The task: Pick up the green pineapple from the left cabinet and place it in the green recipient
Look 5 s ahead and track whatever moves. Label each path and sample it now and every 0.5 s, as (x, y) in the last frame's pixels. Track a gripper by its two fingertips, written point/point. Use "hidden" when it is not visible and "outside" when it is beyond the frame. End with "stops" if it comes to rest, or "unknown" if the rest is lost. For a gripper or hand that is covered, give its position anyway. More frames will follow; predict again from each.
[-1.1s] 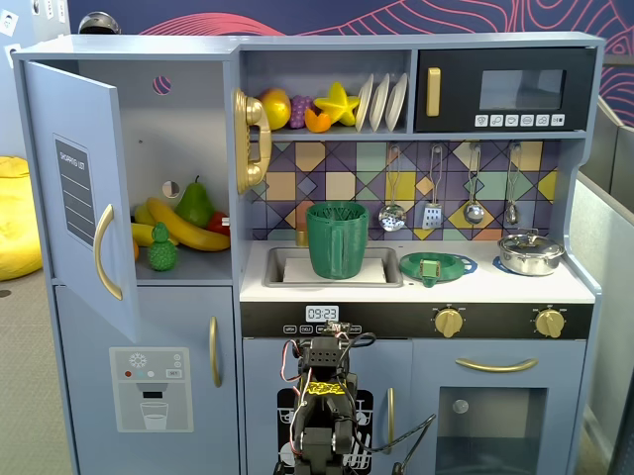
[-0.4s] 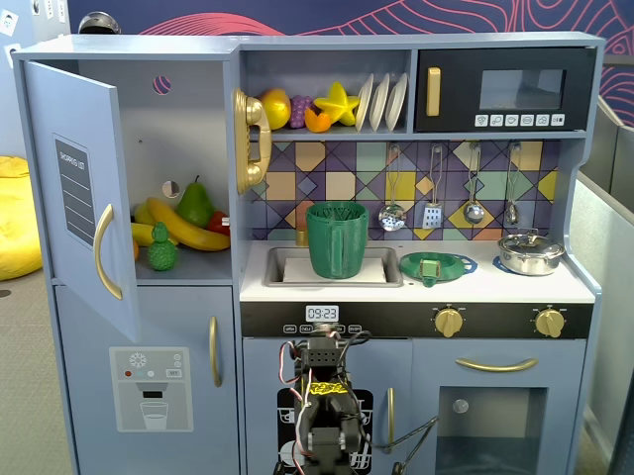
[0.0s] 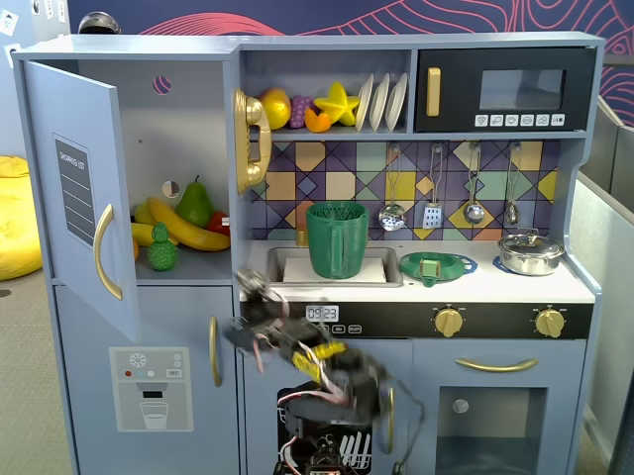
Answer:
gripper: (229, 316)/(230, 316) (175, 239)/(198, 231) (183, 229)/(208, 219) (178, 231)/(205, 224) (171, 234)/(197, 227) (164, 231)/(180, 226) (157, 227)/(166, 221) (252, 194)/(262, 190) (338, 157)/(348, 156) (348, 170)/(363, 171) (337, 172)/(356, 172)

